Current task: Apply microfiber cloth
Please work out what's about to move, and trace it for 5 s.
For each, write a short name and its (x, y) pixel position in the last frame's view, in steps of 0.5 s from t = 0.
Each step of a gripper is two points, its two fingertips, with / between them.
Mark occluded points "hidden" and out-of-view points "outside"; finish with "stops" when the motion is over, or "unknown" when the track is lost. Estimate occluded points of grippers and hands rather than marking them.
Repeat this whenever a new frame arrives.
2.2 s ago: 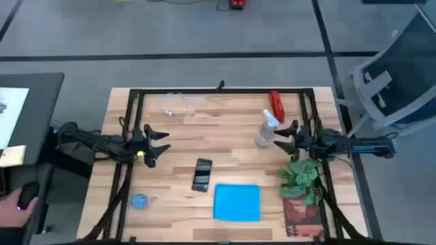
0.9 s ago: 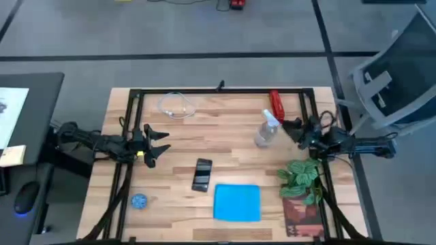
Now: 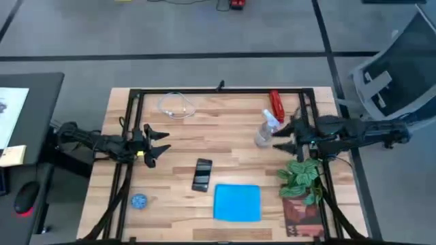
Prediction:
clear spray bottle: (266, 130) (266, 130) (266, 130) (265, 131) (262, 145) (267, 189) (278, 198) stops
right gripper: (272, 135)/(272, 146) (276, 141)/(278, 153) (273, 131)/(275, 144) (268, 120)/(269, 133) (267, 134)/(269, 143) (268, 180)/(271, 189) (279, 192)/(283, 201) (272, 189)/(279, 203) (258, 181)/(266, 198) (230, 163)/(237, 179) (219, 152)/(223, 166)

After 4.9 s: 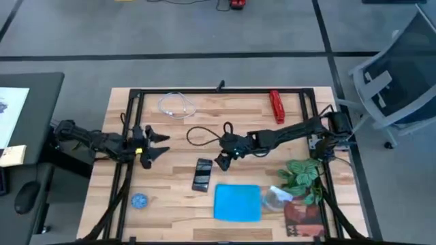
black smartphone: (202, 175) (202, 175) (202, 175) (205, 175) (208, 176) (207, 171) (209, 168) (220, 168) (219, 175) (217, 176) (215, 177)
left gripper: (170, 137)/(170, 148) (170, 163)/(165, 176) (190, 174)/(185, 186) (196, 172)/(192, 184) (201, 169)/(199, 181) (203, 166)/(201, 178) (197, 171)/(195, 180) (200, 178)/(201, 183) (212, 175)/(215, 188) (220, 178)/(221, 184) (224, 179)/(224, 182)
right gripper: (221, 150)/(226, 165) (210, 158)/(213, 169) (206, 163)/(209, 170) (205, 163)/(208, 170) (204, 163)/(207, 170) (206, 162)/(208, 170) (207, 163)/(209, 169) (215, 167)/(215, 171) (214, 175)/(214, 178) (216, 174)/(216, 178) (224, 174)/(225, 181)

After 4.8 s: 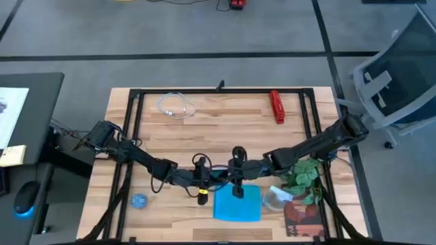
black smartphone: (215, 177) (214, 178) (213, 178) (218, 195) (239, 189) (225, 173) (225, 176) (225, 176) (225, 176) (226, 175) (226, 173)
blue microfiber cloth: (237, 203) (237, 203) (237, 203) (237, 203) (238, 199) (229, 182) stops
left gripper: (225, 179)/(225, 182) (223, 180)/(223, 182) (221, 180)/(221, 183) (226, 199)/(225, 202) (244, 191)/(243, 194) (231, 174)/(231, 178) (232, 179)/(232, 182) (232, 180)/(232, 182) (232, 180)/(232, 182) (233, 178)/(233, 181) (234, 176)/(234, 179)
right gripper: (217, 174)/(217, 178) (234, 174)/(236, 185) (251, 175)/(255, 193) (266, 235)/(277, 244) (264, 242)/(277, 244) (292, 214)/(289, 233) (293, 202)/(295, 220) (286, 196)/(284, 215) (284, 188)/(284, 205) (281, 188)/(282, 206) (277, 190)/(279, 210)

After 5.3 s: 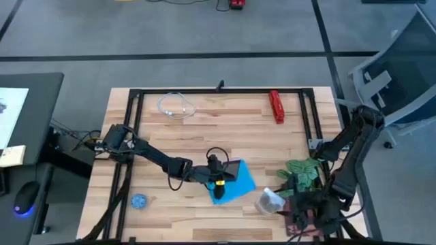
clear spray bottle: (270, 201) (266, 196) (264, 196) (264, 196) (266, 200) (267, 199) (268, 197) (270, 196) (274, 186) stops
black smartphone: (226, 171) (226, 172) (230, 173) (238, 170) (241, 167) (241, 168) (239, 172) (238, 175) (228, 175) (223, 174) (222, 175)
left gripper: (234, 175)/(234, 178) (235, 176)/(235, 178) (239, 176)/(239, 179) (246, 172)/(247, 175) (248, 169)/(249, 172) (247, 170)/(248, 173) (245, 174)/(245, 177) (243, 178)/(242, 181) (232, 179)/(231, 182) (228, 178)/(227, 180) (227, 178)/(227, 181)
right gripper: (275, 191)/(277, 212) (265, 182)/(266, 205) (258, 180)/(260, 204) (257, 183)/(260, 207) (258, 189)/(261, 208) (263, 188)/(263, 204) (266, 186)/(265, 202) (267, 183)/(268, 200) (280, 176)/(279, 190) (283, 175)/(283, 189) (286, 175)/(285, 192)

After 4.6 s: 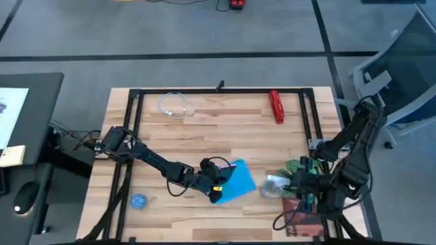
clear spray bottle: (274, 186) (274, 186) (272, 190) (270, 192) (269, 192) (267, 191) (264, 189) (262, 187) (259, 183) (259, 182) (263, 185)
black smartphone: (222, 174) (223, 175) (223, 175) (224, 175) (229, 171) (233, 169) (236, 167) (238, 169) (238, 171) (238, 175) (235, 162)
left gripper: (227, 178)/(226, 180) (227, 178)/(227, 181) (228, 178)/(227, 181) (228, 178)/(228, 181) (234, 174)/(234, 177) (239, 171)/(239, 174) (242, 170)/(242, 173) (245, 173)/(245, 176) (245, 173)/(245, 176) (245, 178)/(245, 181) (241, 165)/(242, 168)
right gripper: (284, 175)/(283, 189) (286, 175)/(285, 193) (283, 182)/(283, 203) (282, 187)/(282, 208) (283, 182)/(282, 199) (277, 178)/(277, 196) (269, 176)/(271, 198) (266, 173)/(268, 195) (261, 168)/(262, 190) (256, 167)/(257, 189) (254, 173)/(258, 195)

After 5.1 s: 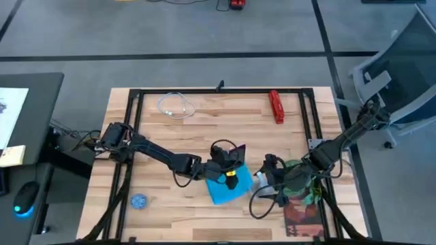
clear spray bottle: (264, 186) (266, 189) (266, 189) (271, 187) (279, 185) stops
black smartphone: (234, 159) (237, 158) (238, 160) (234, 166) (230, 174) (224, 177) (217, 177) (208, 176) (202, 176) (198, 178) (191, 175)
blue microfiber cloth: (230, 182) (230, 182) (230, 182) (229, 182) (229, 182) (229, 182) (222, 180) (210, 178) (200, 178) stops
left gripper: (240, 161)/(241, 164) (244, 160)/(245, 163) (244, 162)/(245, 164) (239, 170)/(239, 172) (233, 179)/(232, 182) (225, 181)/(224, 183) (217, 180)/(216, 183) (206, 178)/(206, 181) (200, 178)/(199, 181) (198, 178)/(198, 181) (193, 177)/(192, 180)
right gripper: (254, 174)/(258, 197) (255, 178)/(260, 199) (259, 177)/(261, 195) (269, 174)/(269, 190) (280, 170)/(279, 184) (281, 161)/(281, 177) (255, 163)/(256, 180) (223, 169)/(223, 186) (214, 168)/(214, 184) (218, 173)/(218, 185) (218, 171)/(218, 182)

